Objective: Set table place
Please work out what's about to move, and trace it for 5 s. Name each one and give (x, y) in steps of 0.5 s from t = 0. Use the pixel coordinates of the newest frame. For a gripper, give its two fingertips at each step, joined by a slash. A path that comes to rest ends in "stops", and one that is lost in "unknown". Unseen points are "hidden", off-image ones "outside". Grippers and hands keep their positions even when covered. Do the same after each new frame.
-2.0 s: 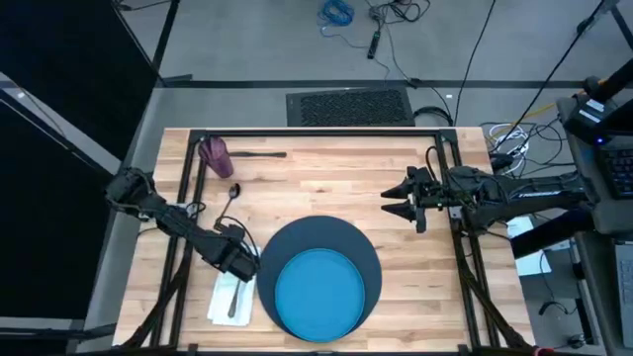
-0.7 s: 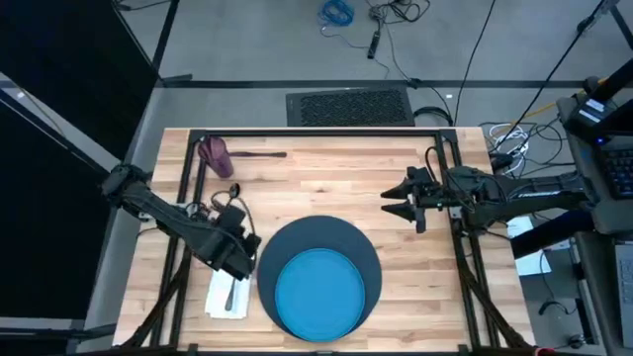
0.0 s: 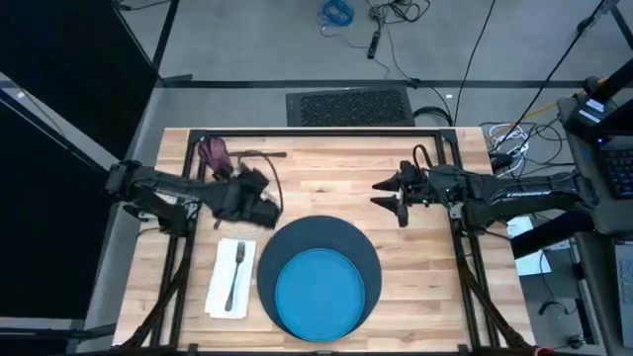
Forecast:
left gripper: (265, 222)/(272, 212) (269, 174)/(275, 164) (268, 155)/(273, 144) (266, 158)/(270, 147) (265, 159)/(270, 148) (264, 158)/(268, 150) (269, 159)/(272, 153) (276, 161)/(279, 155) (277, 155)/(280, 147) (263, 154)/(270, 143) (261, 157)/(267, 148)
right gripper: (372, 187)/(370, 200) (368, 182)/(365, 194) (364, 182)/(360, 193) (362, 184)/(358, 195) stops

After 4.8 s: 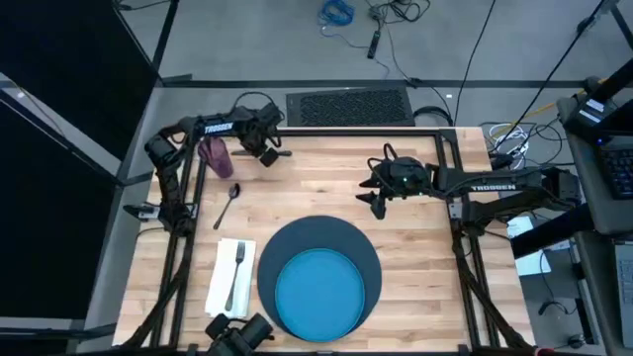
dark table knife: (261, 153) (261, 153) (263, 153) (271, 159) (273, 161) (273, 161) (273, 161) (276, 164) (285, 172) (294, 179) (294, 179)
left gripper: (260, 157)/(267, 146) (262, 156)/(266, 149) (265, 155)/(267, 151) (270, 161)/(273, 157) (278, 160)/(280, 153) (273, 158)/(278, 148) (274, 160)/(277, 153) (279, 164)/(280, 158) (291, 170)/(291, 164) (302, 176)/(302, 169) (292, 179)/(294, 171)

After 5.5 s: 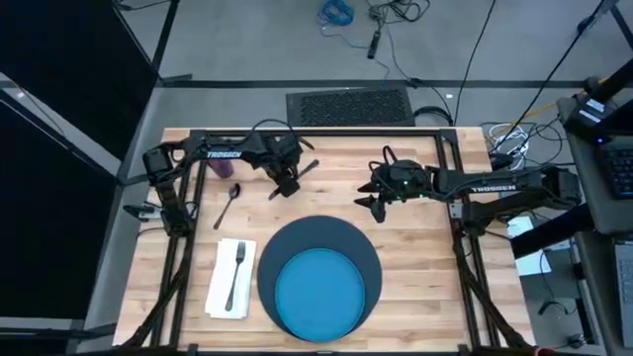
dark table knife: (294, 179) (294, 179) (295, 179) (303, 192) (312, 205) stops
left gripper: (282, 182)/(287, 172) (286, 185)/(290, 176) (289, 185)/(291, 179) (298, 192)/(300, 184) (308, 199)/(309, 190) (292, 165)/(291, 161) (281, 167)/(279, 162) (280, 170)/(280, 166) stops
right gripper: (357, 190)/(353, 201) (357, 190)/(353, 201) (356, 189)/(352, 200) (356, 189)/(352, 200) (356, 189)/(352, 200) (343, 191)/(339, 201) (327, 197)/(324, 210) stops

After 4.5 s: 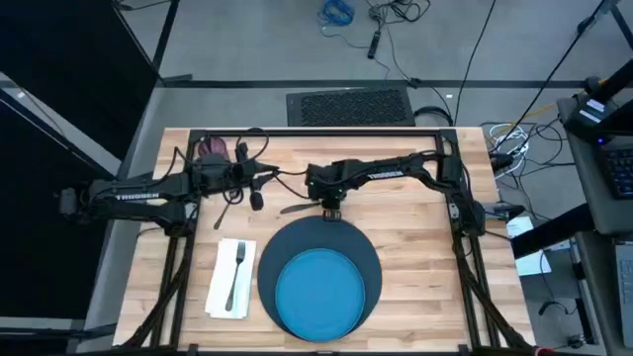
dark table knife: (312, 205) (314, 203) (326, 202) (345, 209) (363, 216) (381, 235) (386, 238) stops
left gripper: (279, 172)/(279, 168) (279, 172)/(279, 168) (280, 172)/(280, 168) (274, 168)/(273, 164) stops
right gripper: (325, 198)/(326, 210) (327, 201)/(327, 206) (336, 200)/(336, 205) (354, 209)/(353, 213) (372, 218)/(369, 222) (387, 241)/(382, 244) (391, 246)/(386, 248) stops

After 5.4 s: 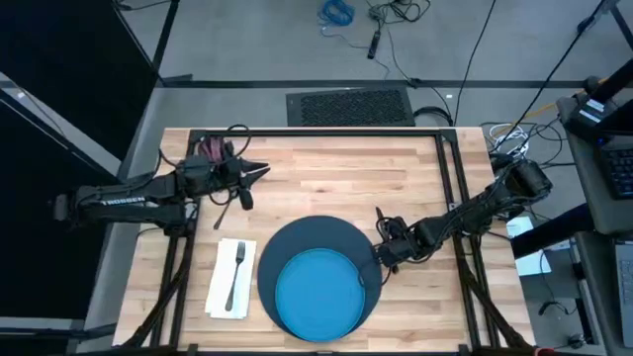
right gripper: (393, 249)/(387, 251) (394, 247)/(385, 252) (389, 244)/(381, 250) (381, 235)/(374, 243) (371, 225)/(367, 233) (367, 223)/(364, 230) (372, 230)/(368, 235) (376, 239)/(372, 243) (379, 245)/(375, 249) (383, 251)/(379, 255) (386, 253)/(382, 257)

